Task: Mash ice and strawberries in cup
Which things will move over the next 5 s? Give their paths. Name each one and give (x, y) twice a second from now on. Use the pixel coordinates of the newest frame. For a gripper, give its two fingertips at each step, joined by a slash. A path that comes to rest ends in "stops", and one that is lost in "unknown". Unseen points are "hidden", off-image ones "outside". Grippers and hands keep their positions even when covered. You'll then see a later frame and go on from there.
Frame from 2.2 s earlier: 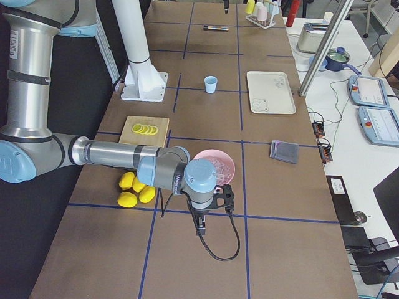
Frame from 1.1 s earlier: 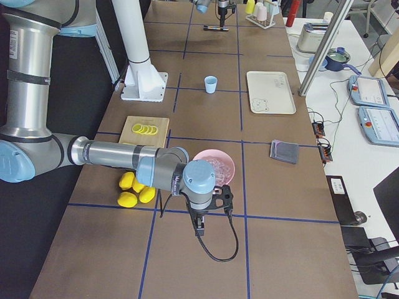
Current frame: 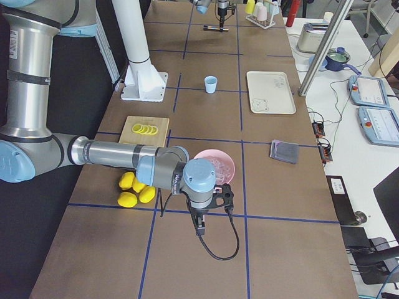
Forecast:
metal muddler with black tip: (216, 28) (222, 26) (228, 26) (233, 31) (233, 37) (223, 48) (212, 58) (209, 64) (208, 68) (209, 71) (216, 63)
robot's left gripper: (222, 29)/(221, 32) (224, 30)/(223, 31) (238, 25)/(236, 27) (246, 28)/(243, 29) (239, 35)/(235, 36) (225, 43)/(220, 44) (213, 53)/(208, 54) (211, 59)/(206, 60) (210, 63)/(206, 64) (210, 66)/(205, 67) (215, 60)/(210, 61)

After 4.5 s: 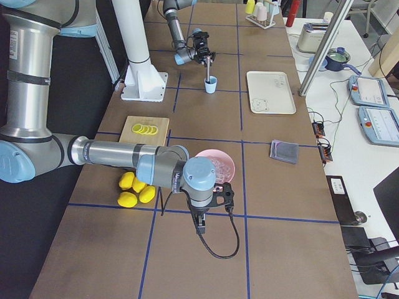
metal muddler with black tip: (208, 72) (216, 63) (223, 55) (231, 47) (238, 40) (239, 27) (233, 13) (228, 15) (222, 20) (216, 25) (215, 26)
robot's left gripper: (210, 66)/(205, 67) (214, 61)/(210, 62) (224, 50)/(220, 51) (235, 43)/(230, 46) (245, 41)/(241, 43) (247, 29)/(244, 31) (242, 15)/(240, 17) (231, 11)/(230, 14) (226, 16)/(226, 19) (221, 25)/(221, 28) (220, 26)/(219, 30)

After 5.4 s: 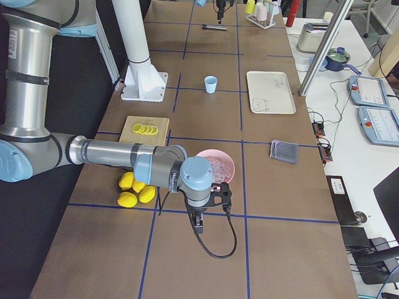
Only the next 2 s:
robot's left gripper: (222, 18)/(219, 24) outside outside outside outside

